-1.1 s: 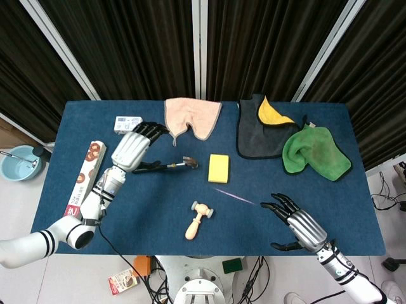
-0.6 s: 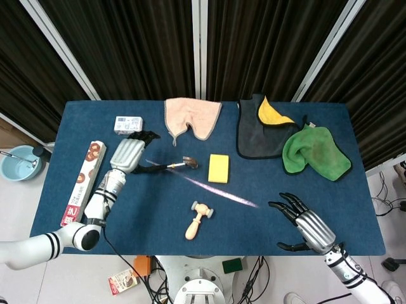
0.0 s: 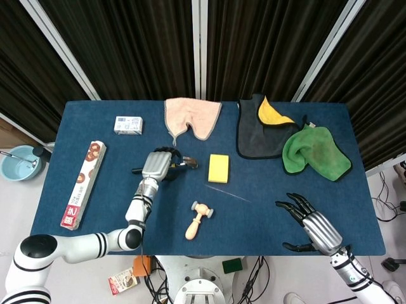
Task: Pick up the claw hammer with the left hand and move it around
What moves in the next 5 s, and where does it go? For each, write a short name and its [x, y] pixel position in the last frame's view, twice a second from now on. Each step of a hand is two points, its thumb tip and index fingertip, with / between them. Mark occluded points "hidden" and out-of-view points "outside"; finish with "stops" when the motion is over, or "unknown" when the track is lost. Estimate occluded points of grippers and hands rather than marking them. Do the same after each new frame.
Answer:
claw hammer with black handle: [167, 166] [167, 166] [167, 166] [166, 164] [166, 159] [175, 158] [190, 158] [192, 160] [192, 158] [187, 161] [174, 151]
left robot hand: [177, 172]/[181, 156] [177, 170]/[181, 160] [177, 169]/[180, 160] [177, 167]/[180, 159] [178, 162]/[182, 154] [188, 160]/[192, 153] [202, 162]/[207, 154] [205, 164]/[210, 157] [204, 162]/[209, 154] [198, 164]/[203, 155] [186, 154]/[191, 145]
right robot hand: [282, 244]/[275, 203] [284, 243]/[278, 202] [284, 243]/[278, 202] [285, 243]/[280, 201] [285, 242]/[279, 201] [285, 242]/[279, 201] [286, 242]/[281, 201] [287, 241]/[282, 200] stops

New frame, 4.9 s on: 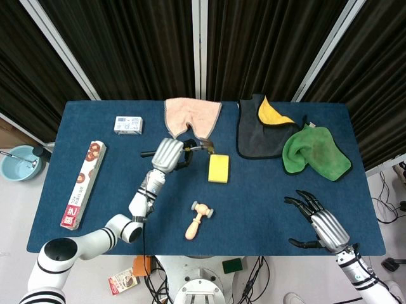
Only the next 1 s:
claw hammer with black handle: [179, 150] [155, 153] [154, 153]
left robot hand: [191, 153]/[195, 144] [167, 156]/[171, 148] [166, 157]/[165, 131]

